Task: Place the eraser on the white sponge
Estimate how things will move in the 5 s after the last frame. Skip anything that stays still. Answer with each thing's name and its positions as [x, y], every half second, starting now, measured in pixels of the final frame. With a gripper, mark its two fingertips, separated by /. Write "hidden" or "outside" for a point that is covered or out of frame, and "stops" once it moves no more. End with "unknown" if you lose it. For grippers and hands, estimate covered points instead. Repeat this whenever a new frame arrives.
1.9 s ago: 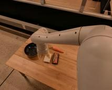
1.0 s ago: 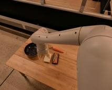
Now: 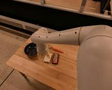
robot's right gripper: [39, 59]/[50, 58] [39, 59]/[50, 58] [39, 59]/[50, 58] [39, 59]/[50, 58] [39, 55]/[50, 56] [41, 52]/[51, 54] [49, 52]/[59, 53] [44, 55]/[54, 54] [49, 51]/[58, 52] [53, 51]/[62, 54] [54, 54]/[63, 56]

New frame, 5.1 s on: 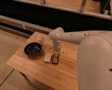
black and orange eraser: [56, 58] [56, 58] [56, 58] [56, 58] [56, 58] [55, 58] [55, 58] [54, 56] [53, 55] [50, 54] [48, 55]
robot's right gripper: [52, 54]/[62, 56] [50, 55]/[60, 57] [52, 56]/[62, 57] [51, 57]/[60, 58] [51, 57]/[60, 58] [52, 58]/[59, 59] [55, 58]/[56, 58] [56, 55]/[56, 55] [54, 54]/[55, 54] [51, 53]/[52, 53] [48, 54]/[49, 54]

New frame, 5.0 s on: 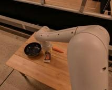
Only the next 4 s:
robot's right gripper: [48, 54]/[49, 54] [48, 55]/[48, 55] [49, 54]/[49, 54] [48, 55]/[49, 55] [48, 55]/[49, 55] [44, 55]/[53, 55] [43, 55]/[54, 55] stops

